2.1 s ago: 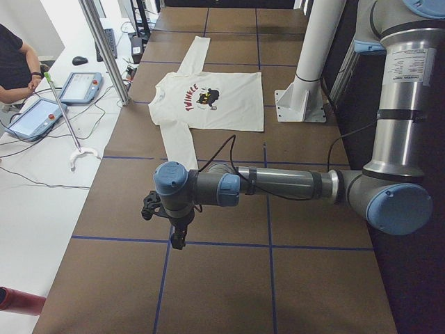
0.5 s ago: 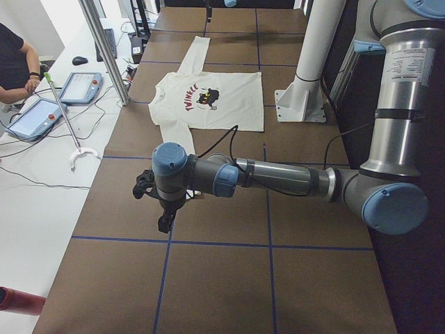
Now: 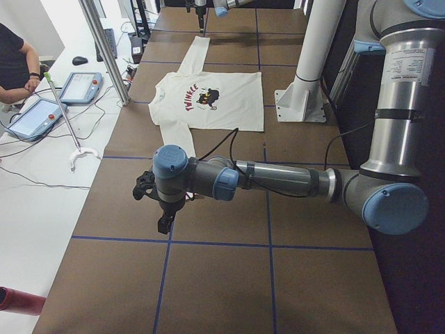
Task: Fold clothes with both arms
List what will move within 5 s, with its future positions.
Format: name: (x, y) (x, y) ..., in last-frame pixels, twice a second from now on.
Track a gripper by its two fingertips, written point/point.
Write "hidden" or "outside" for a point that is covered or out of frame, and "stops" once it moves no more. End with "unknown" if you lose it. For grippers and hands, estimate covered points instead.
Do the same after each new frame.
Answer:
robot's right gripper: (202, 33)/(201, 27) (203, 38)/(202, 32) (204, 40)/(203, 34) (204, 40)/(203, 34) (204, 40)/(203, 38) (202, 39)/(202, 39) (196, 37)/(196, 36) (186, 44)/(186, 44) (177, 56)/(177, 56) (194, 81)/(195, 81) (201, 93)/(201, 93)

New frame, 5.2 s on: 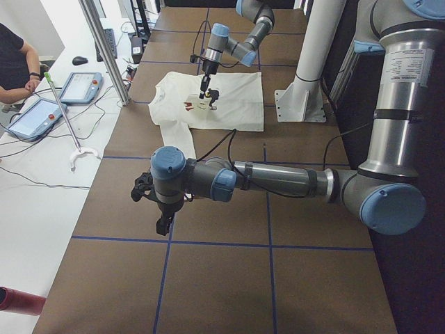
robot's left gripper: (167, 231)/(178, 208) (165, 231)/(176, 208) (163, 221)/(171, 198) (177, 193)/(178, 174) (186, 195)/(183, 178) (191, 202)/(188, 185) (192, 203)/(189, 188) (192, 201)/(190, 192) (192, 199)/(191, 191) (192, 192)/(192, 192) (192, 174)/(191, 174)
robot's right gripper: (201, 99)/(201, 99) (204, 110)/(205, 108) (201, 105)/(204, 101) (197, 72)/(199, 66) (199, 47)/(200, 40) (202, 38)/(202, 32) stops

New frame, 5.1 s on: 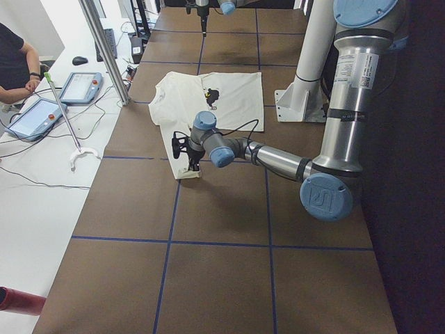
robot's left gripper: (190, 170)/(190, 169) (178, 121)/(178, 121) (184, 64)/(184, 64) (196, 53)/(196, 52) (204, 62)/(204, 62) (214, 69)/(213, 66) (215, 73)/(213, 60) (205, 87)/(204, 74) (211, 110)/(213, 98) (221, 115)/(224, 102) (222, 113)/(225, 100)
robot's right gripper: (205, 37)/(205, 30) (211, 33)/(211, 26) (213, 32)/(213, 26) (213, 32)/(213, 26) (213, 32)/(213, 26) (213, 32)/(212, 26) (211, 33)/(211, 27) (213, 43)/(214, 37) (229, 53)/(230, 47) (245, 70)/(247, 63) (255, 77)/(257, 70)

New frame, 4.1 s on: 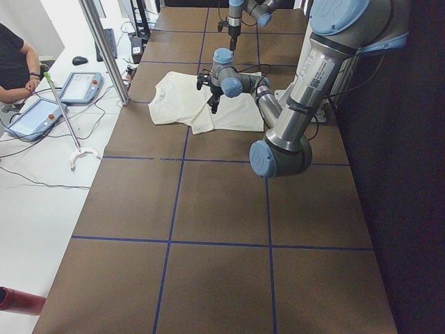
robot's left gripper: (214, 113)/(216, 100) (221, 115)/(224, 101) (223, 113)/(226, 99) (223, 113)/(226, 99) (223, 114)/(226, 101) (226, 118)/(227, 105) (255, 125)/(251, 112) (265, 130)/(260, 121) (263, 135)/(259, 126) stops
robot's right gripper: (232, 56)/(234, 50) (248, 72)/(250, 65) (256, 77)/(257, 70) (257, 78)/(258, 74) (257, 76)/(257, 75) (257, 75)/(257, 75) (256, 73)/(256, 73) stops

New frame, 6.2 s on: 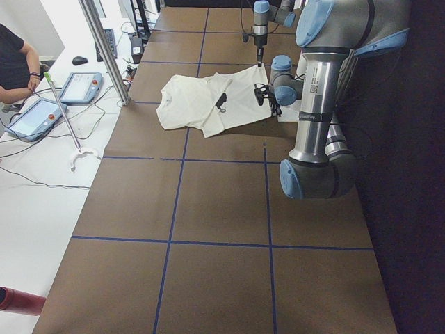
cream long-sleeve shirt: (216, 101) (232, 100) (236, 100) (235, 101) (226, 102) (217, 104) (214, 103) stops
robot's left gripper: (272, 117)/(272, 116) (290, 113)/(290, 113) (293, 113)/(293, 113) (286, 108)/(286, 108) (265, 103)/(265, 103) (232, 106)/(232, 105) (211, 120)/(211, 120) (198, 125)/(198, 125) (193, 128)/(193, 128) stops
robot's right gripper: (260, 67)/(260, 67) (269, 57)/(269, 57) (271, 54)/(271, 54) (264, 58)/(264, 58) (244, 61)/(244, 61) (214, 62)/(214, 62) (199, 65)/(199, 65) (192, 68)/(193, 68) stops

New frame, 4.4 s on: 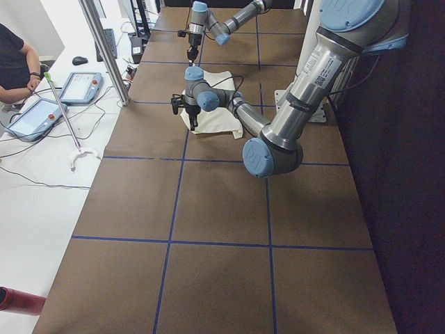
cream long-sleeve shirt: (212, 104) (212, 104) (212, 104) (212, 104) (212, 104) (212, 104) (212, 104) (212, 103) (212, 103) (218, 100) (229, 94)
robot's left gripper: (193, 130)/(193, 130) (193, 131)/(193, 130) (193, 129)/(193, 129) (193, 131)/(192, 124) (195, 126)/(192, 113) (196, 123)/(193, 110) stops
robot's right gripper: (191, 67)/(191, 67) (191, 67)/(191, 67) (191, 68)/(191, 68) (190, 68)/(192, 67) (201, 68)/(205, 67) (219, 73)/(223, 70) (223, 75)/(227, 69) (224, 76)/(227, 72) (226, 75)/(226, 74) (245, 70)/(245, 70) (269, 66)/(269, 66)

